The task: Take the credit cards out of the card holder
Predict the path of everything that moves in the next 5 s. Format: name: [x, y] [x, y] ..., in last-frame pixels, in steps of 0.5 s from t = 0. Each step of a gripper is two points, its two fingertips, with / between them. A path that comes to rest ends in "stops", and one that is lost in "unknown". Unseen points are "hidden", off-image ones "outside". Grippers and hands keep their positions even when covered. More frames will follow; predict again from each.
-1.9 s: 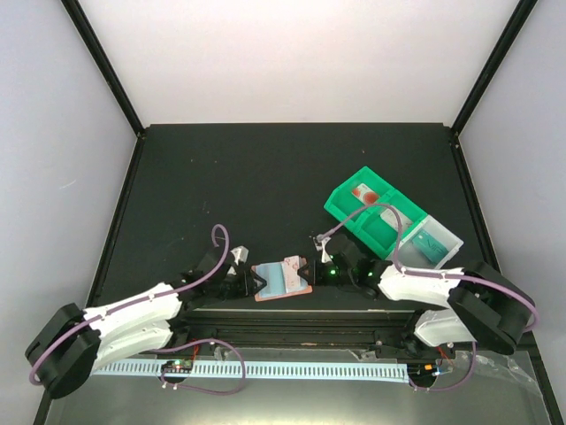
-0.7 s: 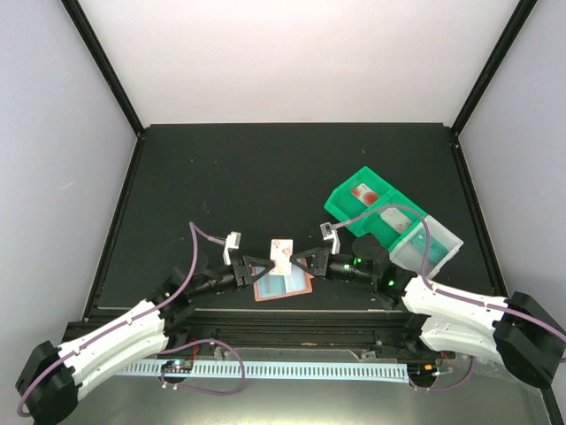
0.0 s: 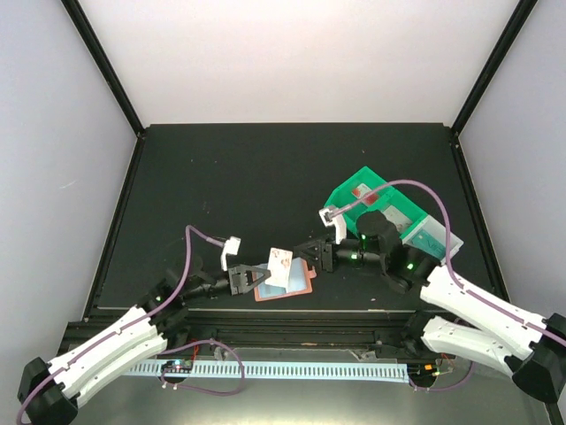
white patterned card: [279, 267] [284, 288] [284, 295] [284, 294] [290, 279] [320, 237] [372, 223] [394, 218] stops
left gripper: [271, 272]/[270, 275] [274, 289]/[273, 293] [273, 295]/[272, 298] [273, 296]/[272, 300] [272, 290]/[271, 294] [266, 277]/[266, 281] stops
right gripper: [294, 247]/[294, 251] [294, 270]/[294, 275] [287, 278]/[288, 282] [288, 280]/[290, 284] [296, 267]/[297, 272] [326, 231]/[327, 235] [366, 220]/[367, 224] [386, 215]/[387, 220] [388, 214]/[389, 219] stops

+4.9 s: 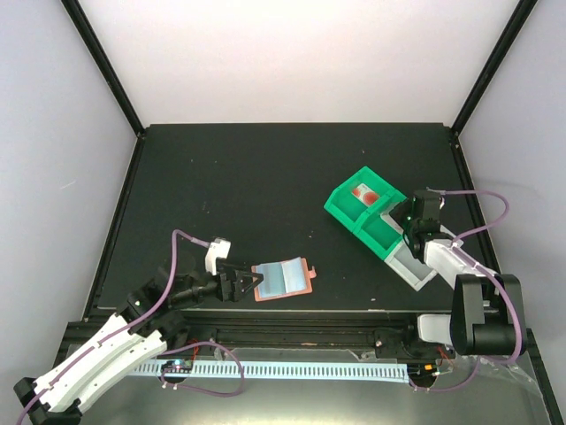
left gripper: [264, 275]/[263, 280] [264, 275]/[263, 280] [264, 275]/[263, 280] [264, 275]/[263, 279] [263, 274]/[262, 278] [261, 273]/[260, 277] [262, 274]/[261, 279] [262, 271]/[261, 275] [258, 267]/[258, 272] [255, 268]/[254, 272] [259, 273]/[259, 277]
right gripper: [389, 212]/[390, 216] [390, 211]/[391, 216] [391, 211]/[392, 215] [393, 210]/[393, 215] [397, 205]/[397, 210] [394, 198]/[392, 208] [359, 215]/[358, 225] [312, 250]/[312, 257] [285, 272]/[285, 276] [275, 278]/[276, 282] [277, 278]/[278, 282]

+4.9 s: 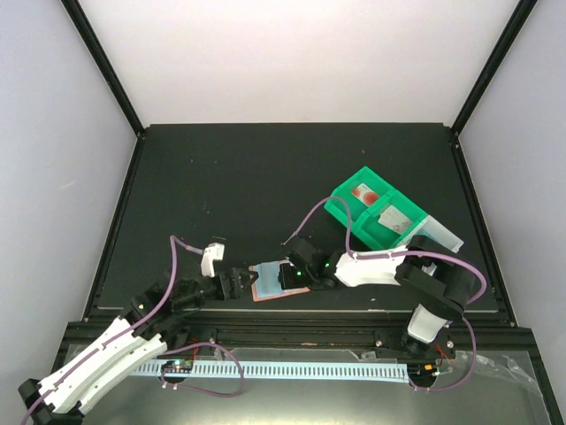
left gripper: [258, 273]/[258, 277] [265, 274]/[264, 277] [269, 272]/[269, 275] [270, 273]/[269, 276] [272, 271]/[271, 275] [273, 271]/[273, 274] [275, 270]/[275, 273] [277, 268]/[276, 271] [280, 266]/[278, 269] [285, 265]/[283, 269] [290, 266]/[289, 270]
right gripper: [278, 277]/[279, 282] [273, 282]/[274, 285] [272, 283]/[272, 287] [272, 283]/[272, 287] [274, 284]/[274, 288] [273, 284]/[274, 288] [272, 284]/[273, 287] [271, 283]/[272, 287] [271, 282]/[272, 285] [277, 276]/[277, 280] [290, 269]/[291, 273]

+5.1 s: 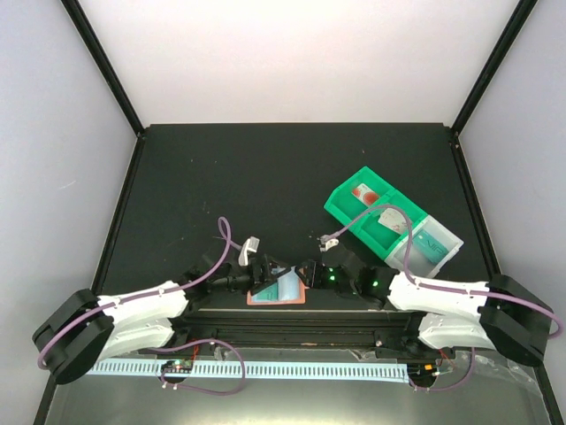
teal VIP card: hidden [287, 284] [287, 285] [287, 285] [287, 285] [287, 285] [287, 285] [286, 284] [280, 284] [272, 282] [267, 275]
left gripper: [291, 267]/[290, 270] [292, 269]/[291, 272] [283, 274]/[283, 278] [281, 277]/[281, 280] [281, 279]/[281, 282] [282, 279]/[282, 282] [286, 279]/[286, 282] [281, 281]/[281, 284] [276, 281]/[276, 284] [268, 278]/[268, 282] [262, 272]/[262, 275]
right gripper: [294, 267]/[295, 272] [299, 268]/[301, 273] [296, 273]/[297, 278] [294, 277]/[295, 281] [293, 281]/[294, 284] [294, 281]/[294, 284] [294, 281]/[294, 284] [294, 281]/[294, 284] [294, 280]/[294, 284] [294, 278]/[295, 282] [293, 274]/[293, 278]

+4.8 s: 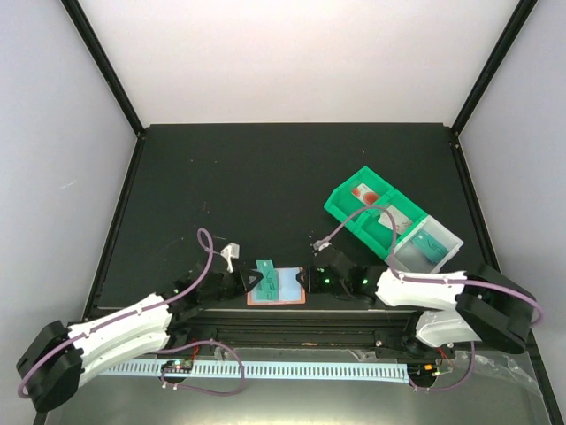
teal VIP card: [267, 277] [267, 270] [266, 262] [266, 255] [271, 271] [275, 284] [276, 279] [272, 258] [269, 248] [267, 245] [284, 241]
left gripper: [263, 274]/[263, 277] [262, 268]/[262, 272] [261, 263]/[261, 267] [261, 258]/[261, 261] [262, 263]/[261, 267] [266, 269]/[265, 273] [265, 265]/[264, 269] [258, 248]/[258, 251] [254, 239]/[254, 243] stops
right gripper: [295, 275]/[296, 279] [287, 272]/[288, 276] [280, 270]/[280, 273] [272, 267]/[272, 270] [280, 281]/[280, 285] [285, 295]/[286, 298] [287, 289]/[287, 292] [281, 268]/[281, 272] [275, 257]/[275, 261] [277, 255]/[277, 259] [294, 252]/[294, 256]

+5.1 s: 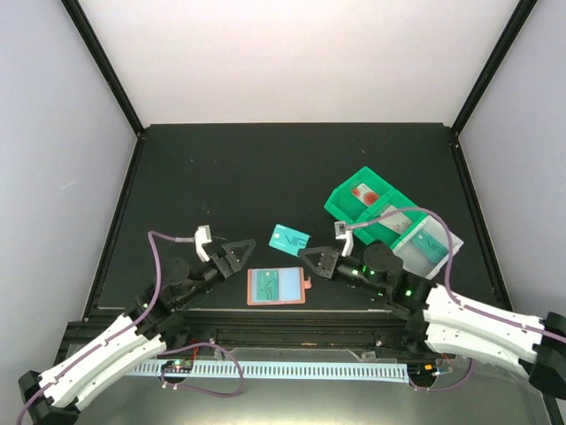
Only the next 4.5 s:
teal VIP card: [289, 240] [353, 228] [395, 221] [416, 238] [426, 246] stops
left gripper: [254, 239]/[256, 244] [257, 247]/[259, 251] [258, 251]/[260, 255] [265, 259]/[265, 264] [267, 263]/[267, 268] [267, 264]/[267, 268] stops
right gripper: [298, 251]/[298, 255] [359, 239]/[357, 244] [390, 237]/[387, 247] [413, 236]/[410, 243] [423, 233]/[420, 239] [423, 230]/[421, 235] [423, 229]/[420, 234] [423, 228]/[421, 234] [428, 226]/[425, 233] [431, 225]/[428, 233]

